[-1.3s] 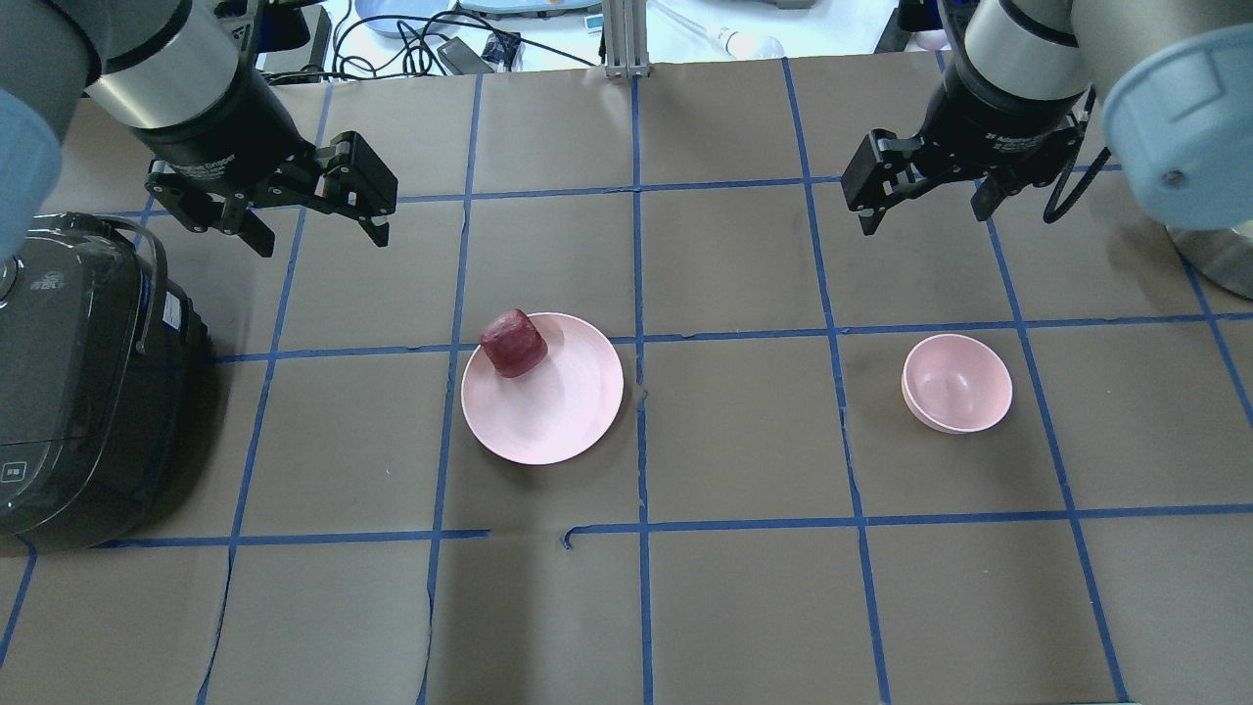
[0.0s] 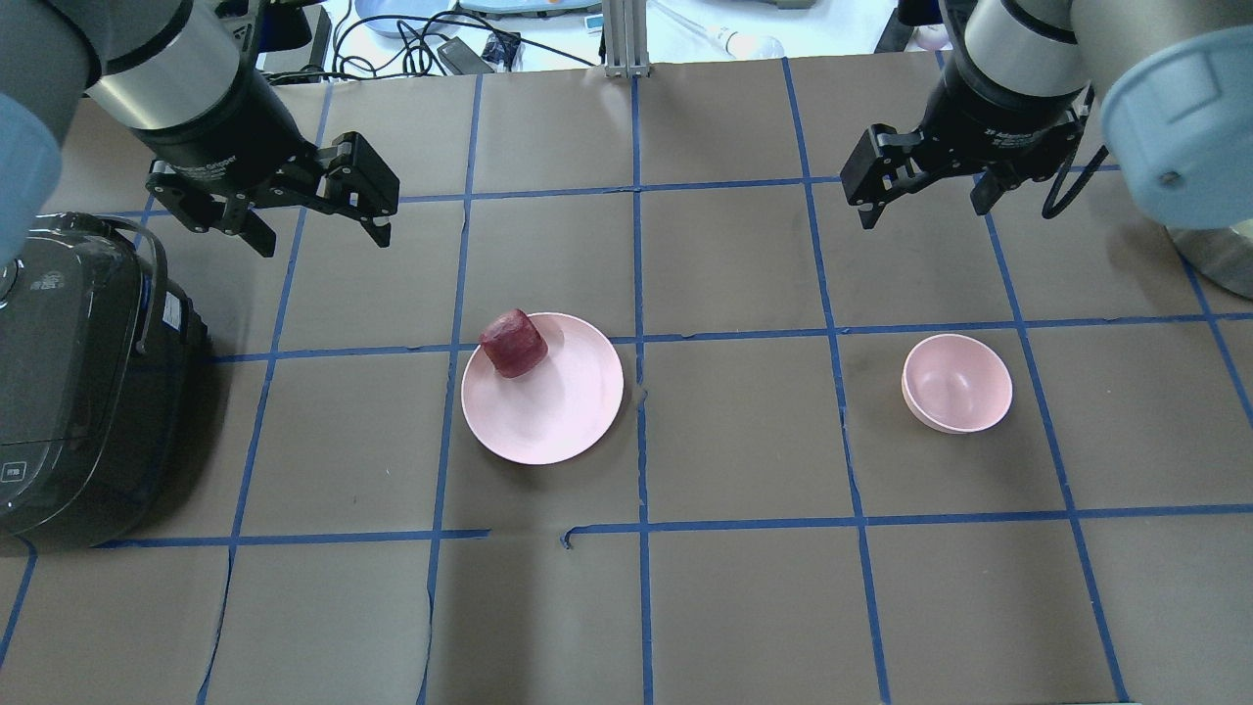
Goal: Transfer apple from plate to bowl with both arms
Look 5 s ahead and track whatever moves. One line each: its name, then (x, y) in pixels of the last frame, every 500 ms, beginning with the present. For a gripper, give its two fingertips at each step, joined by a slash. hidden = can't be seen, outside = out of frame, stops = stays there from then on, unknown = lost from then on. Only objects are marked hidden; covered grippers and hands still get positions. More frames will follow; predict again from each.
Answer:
small pink bowl: (955, 384) (955, 384) (955, 384) (955, 384) (955, 384) (955, 384) (955, 384) (955, 384) (955, 384) (954, 383) (908, 368)
robot's left gripper: (278, 248)/(383, 238) (277, 248)/(383, 238) (272, 246)/(377, 236) (271, 247)/(377, 236) (271, 247)/(376, 236) (270, 244)/(375, 233) (275, 221)/(378, 210) (342, 255)/(428, 236) (432, 328)/(493, 281) (473, 343)/(526, 294) (487, 356)/(537, 311)
robot's right gripper: (868, 219)/(972, 207) (868, 218)/(971, 207) (868, 218)/(972, 206) (868, 218)/(972, 206) (868, 218)/(971, 206) (869, 217)/(973, 206) (922, 207)/(1024, 203) (1001, 242)/(1093, 251) (976, 332)/(1051, 328) (953, 379)/(1022, 374) (963, 391)/(990, 389)

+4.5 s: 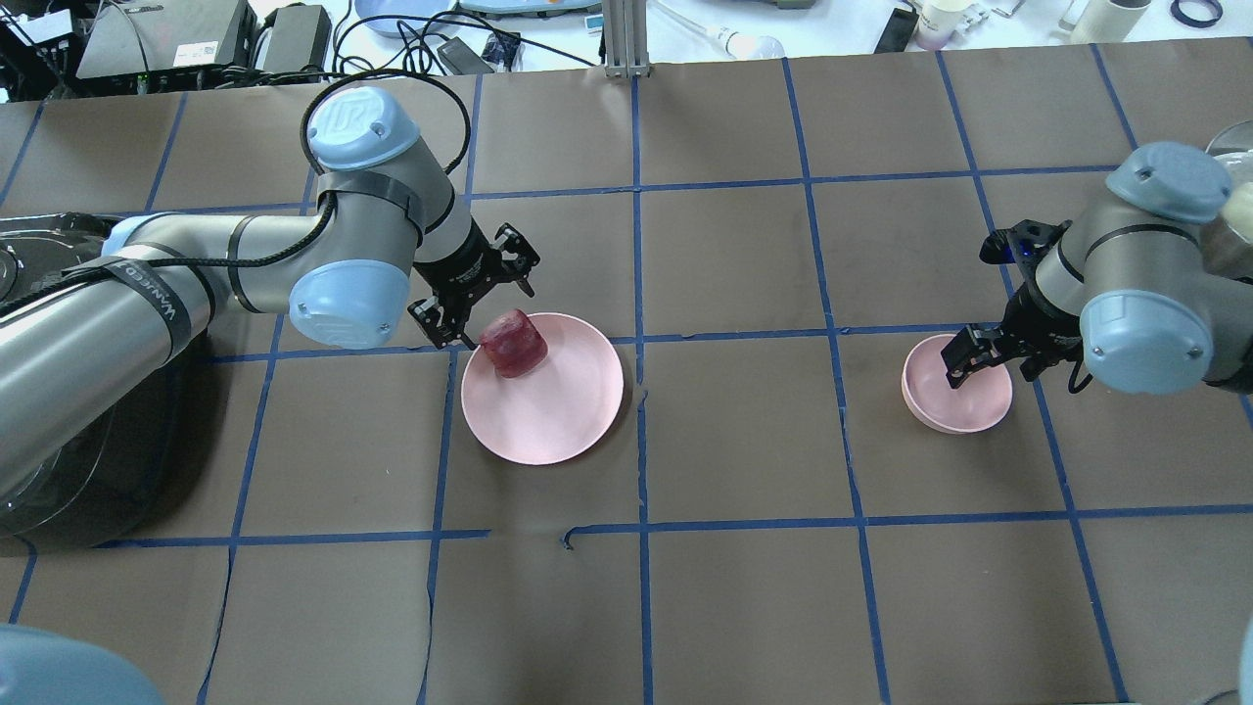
red apple: (513, 343) (518, 332) (524, 321) (537, 309) (612, 297) (690, 316) (739, 364) (754, 388) stops
small pink bowl: (955, 384) (909, 369) (863, 354) (814, 344) (755, 371) (752, 388) stops
robot's left gripper: (472, 342)/(525, 294) (487, 356)/(537, 311) (496, 356)/(535, 322) (511, 324)/(553, 290) (592, 311)/(629, 268) (671, 339)/(698, 288) (726, 390)/(748, 339) (739, 408)/(760, 360) (737, 405)/(762, 351) (694, 332)/(739, 265) (586, 271)/(665, 210)
robot's right gripper: (954, 378)/(1023, 373) (962, 391)/(992, 389) (962, 369)/(968, 369) (852, 355)/(857, 356) (790, 386)/(794, 387) (786, 365)/(824, 369) (882, 262)/(964, 263) (951, 214)/(1043, 217) (978, 192)/(1080, 196) (941, 194)/(1044, 198) (906, 196)/(1009, 196)

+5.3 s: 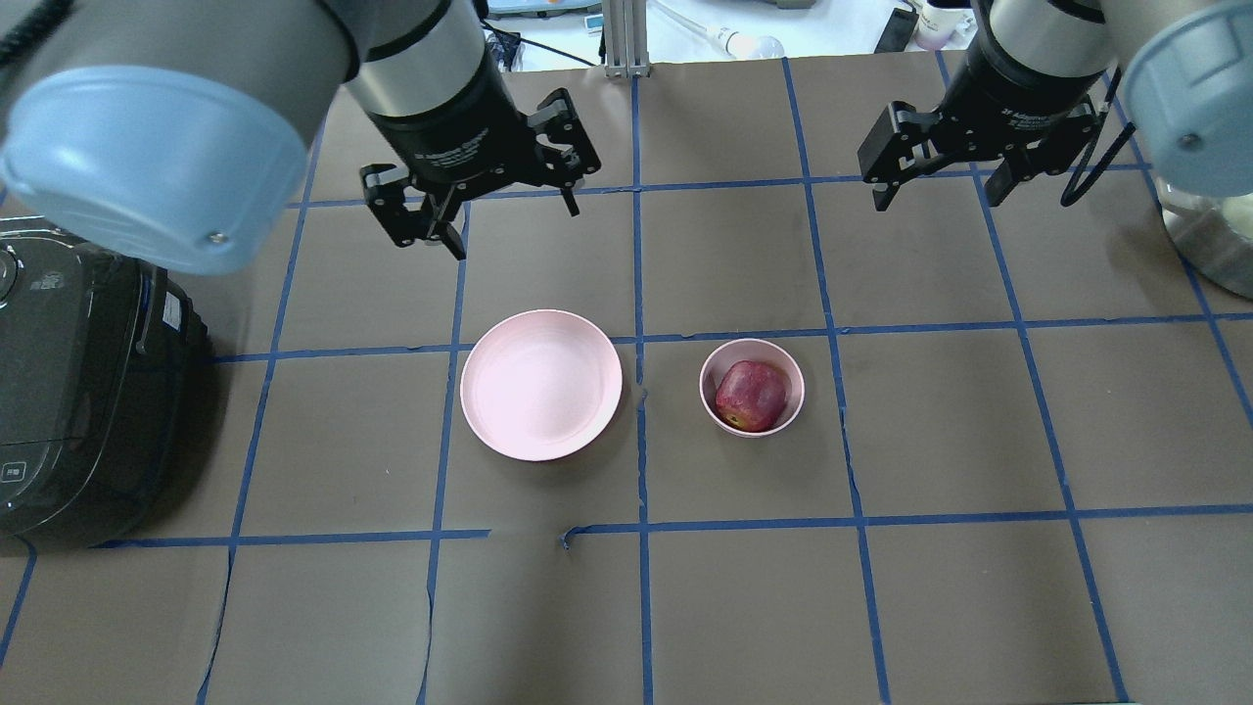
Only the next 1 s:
robot's left gripper: (467, 249)/(568, 207) (316, 202)/(421, 189) (304, 195)/(404, 187)
robot's right gripper: (882, 201)/(985, 198) (860, 208)/(962, 209) (857, 209)/(960, 211)

